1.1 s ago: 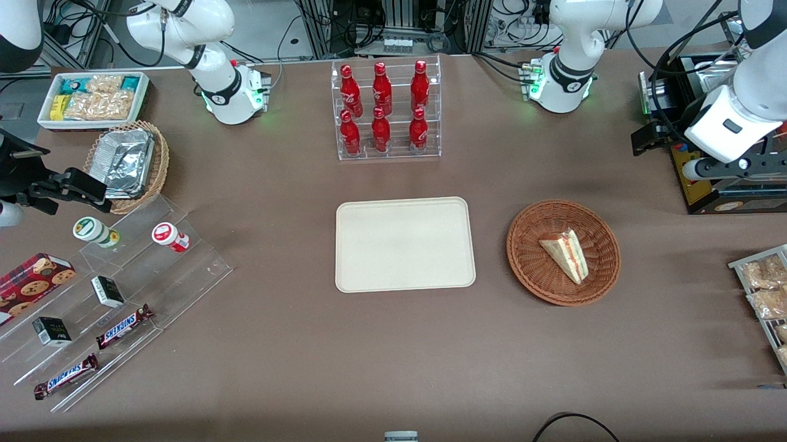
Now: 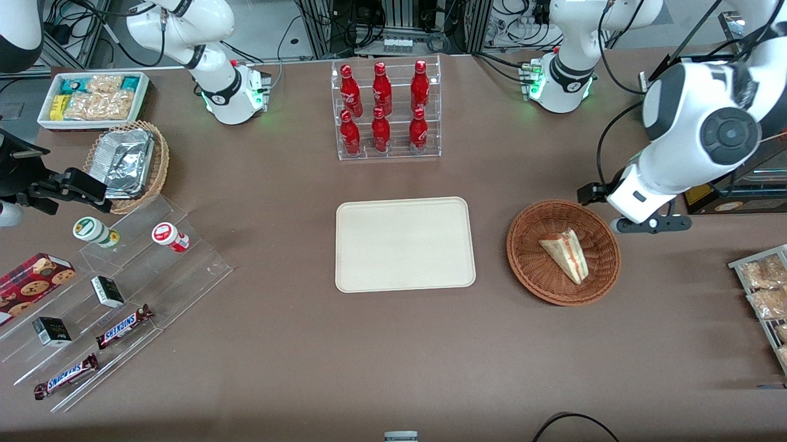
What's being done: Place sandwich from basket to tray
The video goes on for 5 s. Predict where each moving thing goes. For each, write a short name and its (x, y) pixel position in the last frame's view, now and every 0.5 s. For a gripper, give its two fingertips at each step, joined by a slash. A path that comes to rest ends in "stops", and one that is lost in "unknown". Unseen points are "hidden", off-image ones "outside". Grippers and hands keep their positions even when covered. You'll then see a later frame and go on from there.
triangular sandwich: (566, 254) (566, 254) (566, 254) (566, 254) (566, 254) (566, 254) (562, 254) (522, 250) (483, 246) (429, 246) (405, 247)
gripper: (584, 202)/(625, 200) (567, 220)/(603, 217) (559, 237)/(588, 221) (554, 247)/(576, 225) (551, 251)/(573, 228) (552, 251)/(567, 235) (559, 244)/(565, 237) (533, 227)/(538, 223) (473, 223)/(478, 221) (421, 225)/(426, 224) (399, 231)/(404, 230)

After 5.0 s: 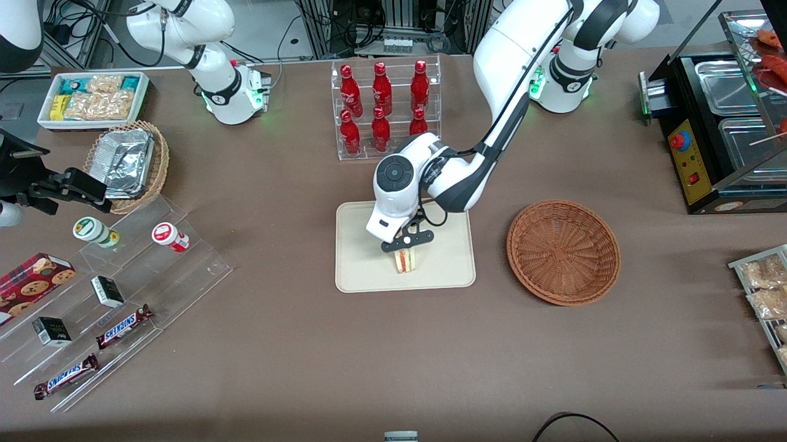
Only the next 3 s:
gripper: (398, 231)/(403, 230) (390, 233)/(409, 228) (390, 217)/(424, 208) (449, 218)/(487, 207) (510, 214)/(551, 209) (565, 186)/(610, 185) (612, 160)/(660, 159)

